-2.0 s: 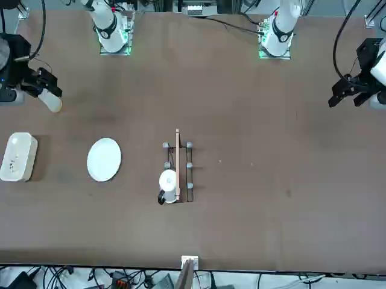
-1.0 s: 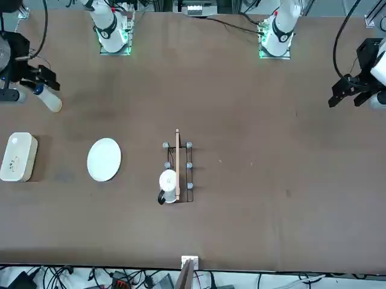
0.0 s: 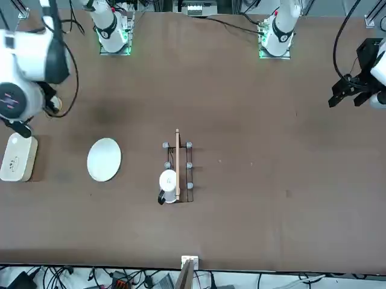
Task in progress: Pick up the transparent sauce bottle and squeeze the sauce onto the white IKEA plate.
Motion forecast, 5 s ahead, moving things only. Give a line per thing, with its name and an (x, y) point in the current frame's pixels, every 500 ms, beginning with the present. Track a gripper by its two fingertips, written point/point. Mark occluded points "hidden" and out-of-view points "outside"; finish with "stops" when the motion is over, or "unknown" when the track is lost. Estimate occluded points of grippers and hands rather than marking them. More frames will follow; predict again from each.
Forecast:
transparent sauce bottle with blue cap: (48, 98) hidden (48, 98) (48, 98) (48, 98) (48, 98) (48, 98) (47, 100) (44, 105) (42, 109) (56, 126)
left gripper: (55, 92)/(46, 110) (48, 91)/(35, 106) (50, 77)/(35, 93) (52, 80)/(39, 97) (51, 84)/(39, 101) (50, 88)/(40, 104) (52, 90)/(41, 105) (51, 94)/(41, 106) (49, 98)/(39, 110) (47, 102)/(37, 114) (59, 119)/(52, 132)

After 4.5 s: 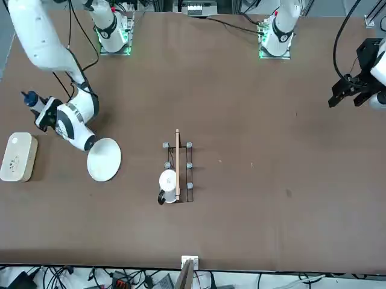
transparent sauce bottle with blue cap: (42, 109) (56, 126) (70, 143) (96, 148) (118, 144) (129, 145) (132, 145) (131, 146) (126, 149) (121, 151) (115, 153)
left gripper: (47, 102)/(37, 114) (59, 119)/(52, 132) (72, 136)/(67, 150) (95, 141)/(97, 155) (115, 138)/(122, 152) (125, 138)/(133, 152) (129, 138)/(137, 152) (128, 138)/(137, 152) (123, 141)/(132, 154) (118, 143)/(127, 156) (113, 145)/(122, 158)

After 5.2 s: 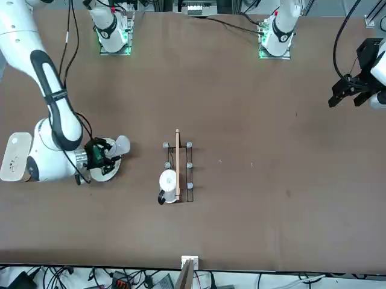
transparent sauce bottle with blue cap: (112, 153) (107, 150) (103, 147) (103, 143) (105, 139) (112, 136) (117, 136) (118, 141) (117, 145) (116, 148) (112, 148)
left gripper: (110, 146)/(119, 158) (106, 144)/(116, 156) (102, 141)/(112, 152) (101, 137)/(112, 148) (103, 132)/(114, 143) (110, 129)/(121, 140) (115, 129)/(126, 141) (116, 134)/(126, 147) (115, 139)/(125, 151) (113, 141)/(122, 154) (109, 141)/(116, 155)

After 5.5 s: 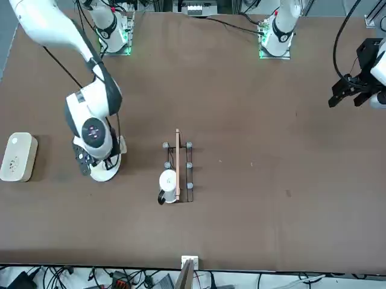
transparent sauce bottle with blue cap: (107, 148) (91, 144) (76, 140) (62, 131) (50, 115) (42, 101) (38, 97) (39, 98) (42, 101) (44, 102) (46, 103)
left gripper: (105, 141)/(111, 155) (90, 137)/(93, 152) (76, 133)/(75, 148) (64, 124)/(59, 138) (55, 107)/(46, 121) (47, 93)/(38, 106) (43, 89)/(33, 102) (44, 91)/(34, 103) (47, 94)/(37, 106) (48, 94)/(37, 108) (50, 94)/(39, 110)

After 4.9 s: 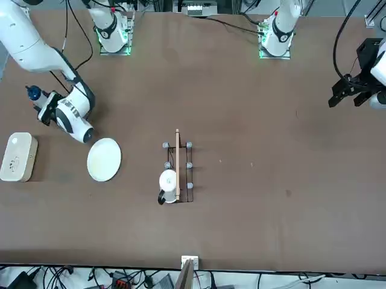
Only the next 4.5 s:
left gripper: (49, 94)/(38, 109) (53, 96)/(42, 113) (57, 98)/(46, 116) (63, 107)/(53, 126) (72, 123)/(63, 142) (81, 139)/(74, 158) (82, 150)/(69, 163) (71, 138)/(53, 147) (61, 120)/(39, 121) (65, 103)/(41, 104)

